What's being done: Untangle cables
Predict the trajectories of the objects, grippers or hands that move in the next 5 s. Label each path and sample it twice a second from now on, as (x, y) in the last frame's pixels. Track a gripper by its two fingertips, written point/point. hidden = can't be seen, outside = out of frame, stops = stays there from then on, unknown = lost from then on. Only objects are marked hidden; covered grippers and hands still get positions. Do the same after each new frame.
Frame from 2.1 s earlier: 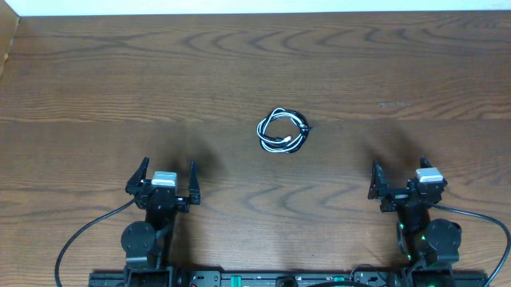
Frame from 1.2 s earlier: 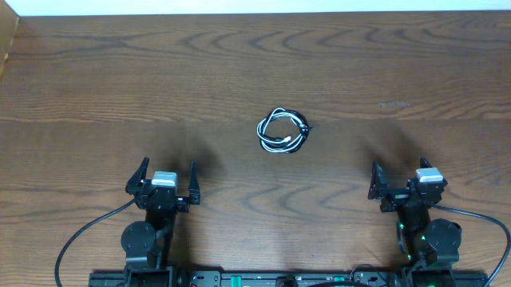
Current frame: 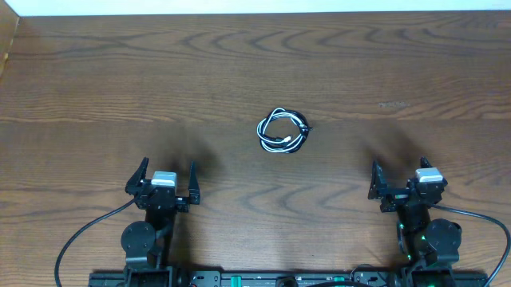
black cable: (285, 132) (285, 132) (285, 132) (285, 132) (285, 132) (285, 132) (285, 132) (285, 132) (285, 132) (288, 130) (299, 125)
white cable: (282, 131) (282, 131) (282, 131) (282, 131) (282, 131) (282, 131) (282, 131) (282, 131) (282, 131) (285, 130) (295, 124)
robot's left gripper: (150, 159)/(193, 164) (151, 157)/(194, 163) (173, 149)/(213, 164) (205, 110)/(238, 130) (233, 109)/(261, 120) (241, 115)/(264, 120) (242, 112)/(262, 112) (250, 127)/(269, 123) (256, 136)/(267, 134) (262, 134)/(263, 133) (281, 118)/(282, 117)
robot's right gripper: (375, 163)/(419, 160) (372, 165)/(415, 161) (369, 163)/(412, 156) (371, 138)/(416, 131) (354, 117)/(393, 109) (345, 123)/(370, 115) (350, 118)/(374, 117) (347, 122)/(371, 122) (346, 124)/(370, 125) (346, 124)/(370, 125) (339, 122)/(361, 121)

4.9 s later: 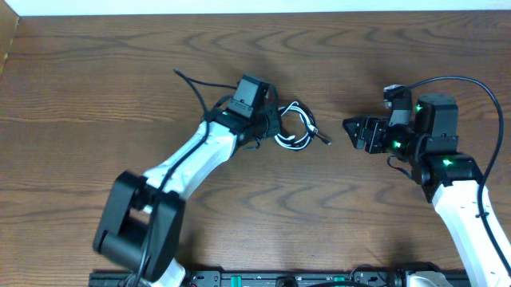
black cable: (298, 127) (303, 122) (309, 116) (310, 118) (297, 104) (296, 108) (296, 111) (304, 116) (318, 123) (289, 129) (291, 132)
white cable: (294, 126) (298, 120) (307, 113) (307, 116) (295, 104) (294, 107) (294, 110) (302, 116) (317, 122) (288, 127) (289, 128)
robot's left gripper: (276, 123)/(277, 122) (287, 110)/(288, 110) (309, 102)/(309, 102) (304, 104)/(304, 104) (296, 87)/(297, 86) (297, 87)/(297, 87) (290, 87)/(291, 87) (273, 95)/(273, 95) (252, 91)/(252, 91) (233, 84)/(233, 83) (231, 104)/(231, 104)
robot's right gripper: (344, 122)/(366, 122) (325, 120)/(344, 123) (320, 128)/(337, 136) (329, 128)/(349, 137) (328, 103)/(346, 109) (296, 94)/(308, 101) (300, 115)/(301, 116) (320, 118)/(320, 118) (355, 129)/(355, 129) (375, 141)/(386, 148) (354, 135)/(368, 142)

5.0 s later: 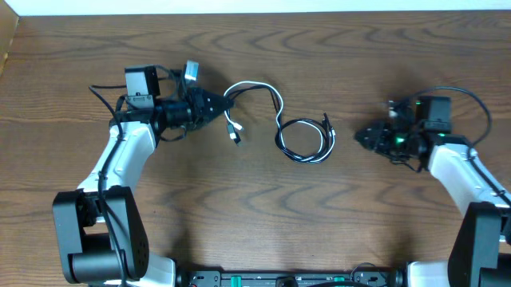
black cable: (291, 132) (271, 139) (272, 139) (273, 139) (273, 138) (276, 136) (283, 135) (294, 139) (308, 146) (305, 149) (299, 150)
white cable: (289, 128) (267, 137) (268, 137) (269, 137) (270, 136) (273, 134) (280, 133) (292, 137) (308, 150) (307, 153) (302, 159)
robot's left gripper: (231, 104)/(231, 104) (191, 146)/(193, 144) (188, 150)/(202, 145) (253, 152)/(263, 149) (268, 154)/(277, 149) (272, 148)/(276, 145) (278, 142)/(279, 142) (285, 145)/(286, 145) (300, 140)/(301, 140) (297, 138)/(298, 138) (291, 134)/(292, 133)
robot's right gripper: (354, 135)/(368, 142) (334, 134)/(348, 140) (335, 134)/(350, 140) (335, 134)/(351, 140) (335, 134)/(351, 141) (335, 136)/(351, 143) (335, 136)/(351, 143) (326, 131)/(341, 135) (314, 127)/(326, 129) (304, 124)/(315, 126) (309, 129)/(309, 129)

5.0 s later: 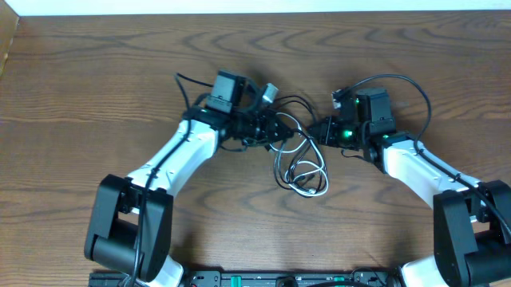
black cable: (299, 150) (299, 131) (307, 137) (300, 141) (300, 142) (300, 143) (300, 143) (300, 143) (296, 133) (302, 128) (305, 129)
white cable: (302, 159) (325, 148) (350, 147) (345, 144) (344, 144) (343, 144) (343, 144) (343, 144) (332, 116) (333, 82) (331, 77)
robot's left gripper: (291, 134)/(292, 133) (236, 96)/(237, 95) (206, 89)/(207, 89) (200, 110)/(209, 105) (232, 126)/(246, 125) (265, 135)/(279, 137) (269, 138)/(283, 141) (270, 137)/(284, 139) (270, 137)/(284, 139) (270, 137)/(284, 139) (288, 110)/(308, 121)
robot's right gripper: (309, 129)/(309, 129) (362, 141)/(362, 141) (376, 140)/(379, 141) (346, 111)/(362, 117) (350, 132)/(368, 137) (338, 152)/(353, 147) (338, 164)/(347, 160) (328, 170)/(335, 166) (325, 108)/(325, 108) (335, 44)/(335, 44) (341, 48)/(341, 48)

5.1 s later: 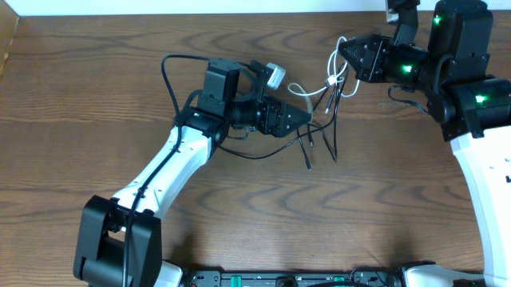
black cable: (305, 129) (299, 127) (289, 124) (279, 125) (266, 125) (263, 124) (267, 126) (263, 133) (259, 140) (255, 141) (255, 141)
white cable: (331, 77) (332, 79) (334, 77) (328, 77) (314, 83) (310, 84) (302, 99) (297, 110) (292, 121) stops
robot's left gripper: (293, 107)/(311, 118) (320, 109)/(339, 122) (318, 94)/(343, 105) (333, 102)/(334, 103) (296, 114)/(297, 114) (298, 108)/(299, 109) (293, 102)/(294, 103) (282, 100)/(283, 101) stops
robot's right gripper: (341, 48)/(341, 48) (341, 48)/(341, 48) (341, 48)/(341, 48) (343, 54)/(343, 54) (404, 73)/(411, 75) (371, 79)/(393, 80) (331, 84)/(348, 84) (302, 100)/(319, 105) (276, 94)/(286, 103) (265, 105)/(275, 113) (257, 103)/(271, 109)

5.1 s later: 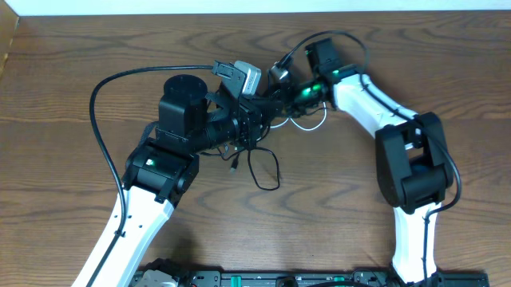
black cable: (255, 141) (253, 130) (251, 119) (248, 112) (244, 108) (218, 121) (214, 134) (231, 142) (254, 143) (267, 140) (267, 140)
white cable: (294, 119) (307, 115) (320, 111) (352, 108) (397, 105) (407, 105) (447, 61) (486, 28) (497, 56) (475, 38) (473, 49)
robot's left gripper: (281, 104)/(282, 105) (261, 92)/(262, 93) (234, 85)/(235, 85) (211, 77)/(213, 77) (195, 79)/(197, 78) (186, 84)/(187, 83) (209, 100)/(210, 100) (265, 121)/(266, 121) (296, 124)/(297, 124) (302, 125)/(303, 125) (299, 123)/(305, 125)
robot's right gripper: (253, 108)/(265, 112) (286, 130)/(286, 130) (327, 122)/(327, 122) (401, 98)/(401, 98) (432, 107)/(432, 107) (434, 119)/(434, 119) (473, 34)/(473, 34) outside outside (501, 26)/(509, 42) (468, 31)/(490, 57)

